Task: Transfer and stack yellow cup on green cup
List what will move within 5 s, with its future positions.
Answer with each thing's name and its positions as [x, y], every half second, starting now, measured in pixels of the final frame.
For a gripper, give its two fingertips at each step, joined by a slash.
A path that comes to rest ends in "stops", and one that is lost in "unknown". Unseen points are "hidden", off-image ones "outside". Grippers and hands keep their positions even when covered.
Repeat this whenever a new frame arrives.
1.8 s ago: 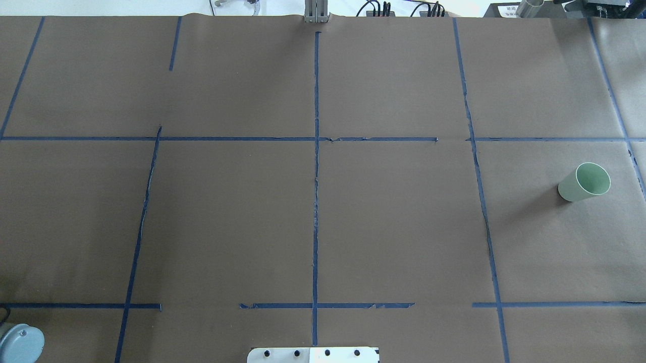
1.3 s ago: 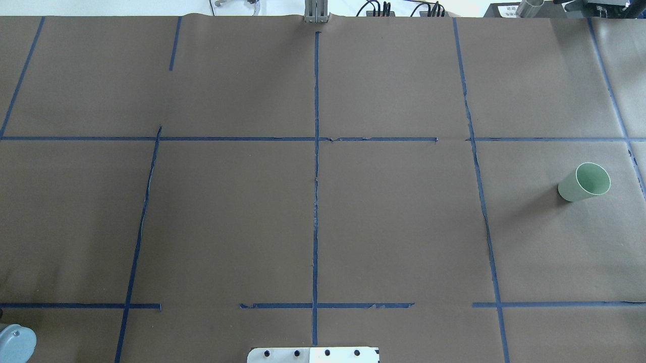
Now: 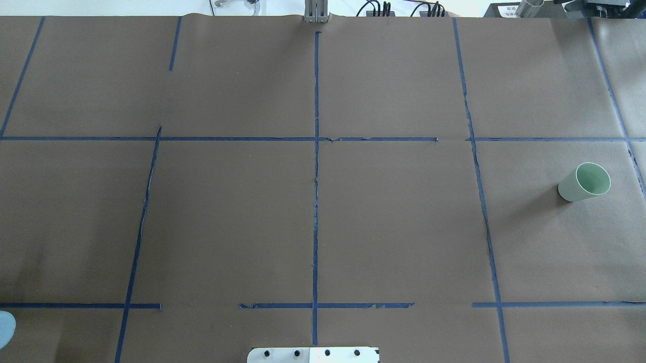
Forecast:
yellow cup: hidden hidden hidden hidden hidden hidden hidden [189, 59] [260, 95] [291, 99] [302, 100]
robot's left gripper: outside outside outside outside outside outside outside [188, 56]/[216, 62] [256, 95]/[288, 102] [282, 91]/[315, 96] [289, 97]/[321, 101]
robot's right gripper: outside outside outside outside outside outside outside outside [565, 108]/[605, 111] [470, 75]/[515, 86] [392, 52]/[439, 65]

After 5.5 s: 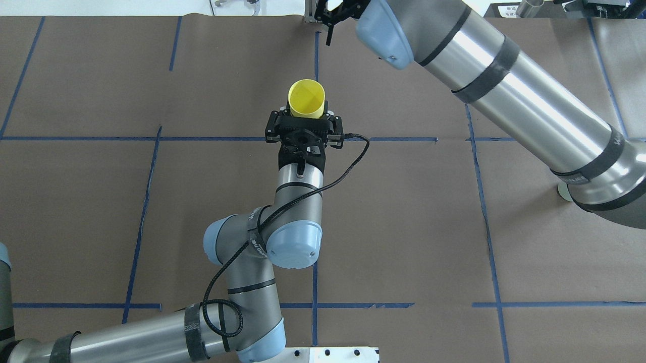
yellow cup: [306, 103] [307, 104] [307, 104] [307, 104] [307, 104] [306, 104] [306, 104] [304, 96] [295, 38] [342, 29] [424, 49]
robot's left gripper: [293, 100]/[325, 103] [294, 101]/[326, 105] [294, 102]/[326, 105] [294, 102]/[325, 105] [294, 101]/[325, 105] [293, 102]/[325, 105] [293, 103]/[325, 106] [284, 107]/[326, 112] [275, 113]/[317, 118] [272, 102]/[313, 109] [241, 54]/[283, 63]
robot's right gripper: [334, 45]/[381, 57] [309, 67]/[355, 75] [309, 90]/[351, 94] [312, 99]/[350, 100] [308, 103]/[344, 103] [315, 105]/[334, 105] [324, 105]/[325, 105] [325, 98]/[326, 98] [318, 37]/[319, 37] [352, 12]/[353, 13] [447, 47]/[448, 47]

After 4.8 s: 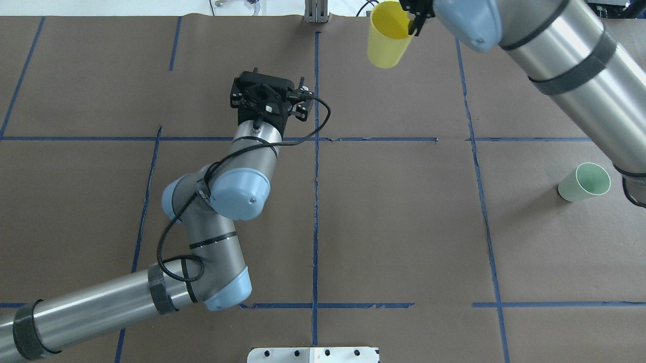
yellow cup: [390, 35] [493, 76] [568, 103] [615, 131] [622, 146] [619, 161] [612, 170] [591, 178] stops
robot's left gripper: [257, 70]/[299, 79] [205, 32]/[246, 41] [162, 44]/[203, 54] [119, 83]/[159, 90] [100, 98]/[140, 101] [100, 99]/[140, 99] [100, 98]/[141, 99] [101, 99]/[141, 99] [93, 110]/[132, 114] outside/[31, 123] outside
robot's right gripper: [412, 34]/[413, 34] [514, 72]/[515, 72] [595, 99]/[596, 99] [641, 126]/[642, 126] outside [643, 157]/[643, 156] [633, 165]/[634, 165] [616, 169]/[627, 165] [630, 165]/outside outside outside

